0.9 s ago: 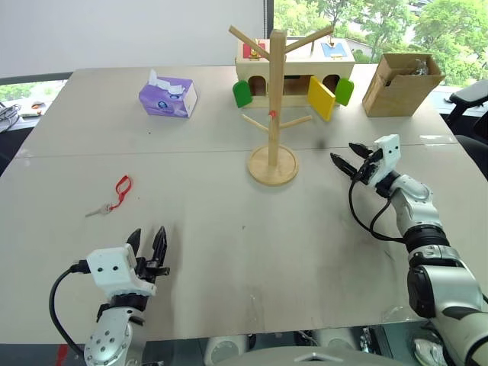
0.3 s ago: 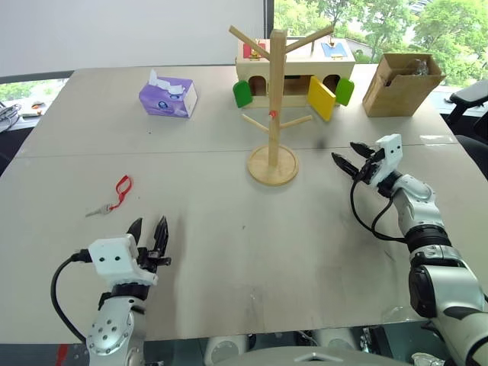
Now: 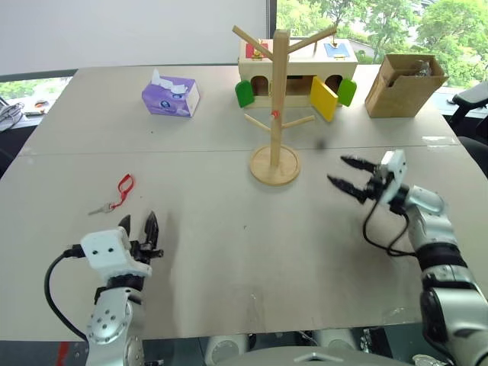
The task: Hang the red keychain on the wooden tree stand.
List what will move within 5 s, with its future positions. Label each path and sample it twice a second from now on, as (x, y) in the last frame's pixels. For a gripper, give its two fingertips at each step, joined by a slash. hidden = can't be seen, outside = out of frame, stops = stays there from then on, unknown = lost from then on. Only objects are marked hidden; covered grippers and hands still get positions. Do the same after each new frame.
red keychain with key: (114, 197) (114, 197) (114, 197) (118, 196) (148, 165) (211, 133) (257, 120) (268, 120) (274, 124) (284, 130) (278, 130)
left gripper: (129, 215)/(152, 211) (111, 180)/(133, 178) (109, 190)/(129, 192) (121, 192)/(129, 193) (150, 164)/(156, 166) (210, 131)/(215, 134) (257, 120)/(263, 124) (269, 123)/(275, 127) (270, 124)/(278, 129) (264, 120)/(285, 132) (198, 146)/(233, 151)
right gripper: (327, 175)/(340, 157) (325, 236)/(323, 204) (323, 239)/(323, 204) (321, 233)/(322, 199) (345, 201)/(351, 169) (370, 170)/(381, 139) (381, 160)/(393, 130) (381, 161)/(395, 130) (380, 160)/(394, 130) (379, 160)/(393, 130) (361, 158)/(384, 145)

